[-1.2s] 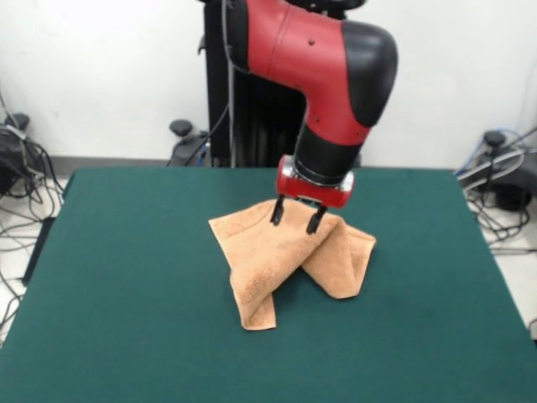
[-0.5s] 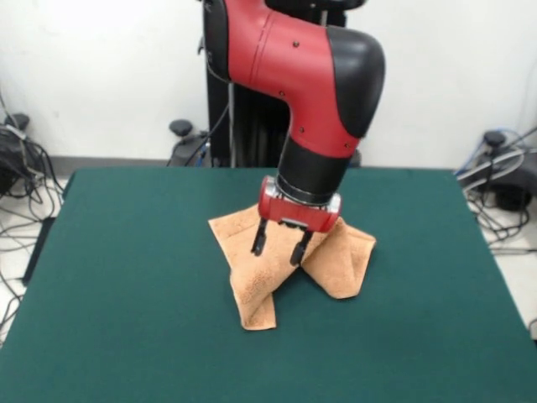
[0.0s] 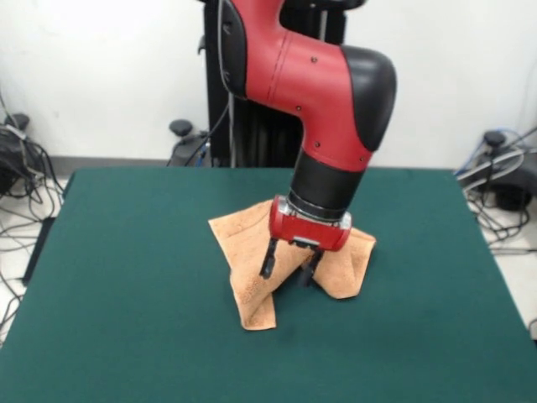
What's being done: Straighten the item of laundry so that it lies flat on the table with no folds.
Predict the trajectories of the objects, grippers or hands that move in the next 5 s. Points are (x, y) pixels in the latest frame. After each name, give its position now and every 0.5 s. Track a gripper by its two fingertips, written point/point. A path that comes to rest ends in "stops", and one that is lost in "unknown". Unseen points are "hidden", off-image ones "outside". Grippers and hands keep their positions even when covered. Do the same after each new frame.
gripper: (299, 286)/(271, 280) (298, 293)/(270, 287) (283, 295)/(256, 290) (291, 300)/(265, 296) (291, 309)/(265, 305) (290, 323)/(263, 318) (285, 329)/(259, 324) (267, 320)/(241, 316) (262, 313)/(236, 309) stops

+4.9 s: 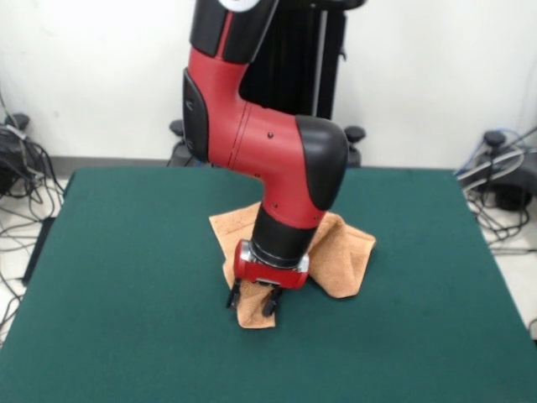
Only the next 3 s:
gripper: (262, 314)/(236, 310) (263, 315)/(236, 310) (254, 313)/(254, 313) (254, 313)/(254, 313) (253, 314)/(253, 314) stops

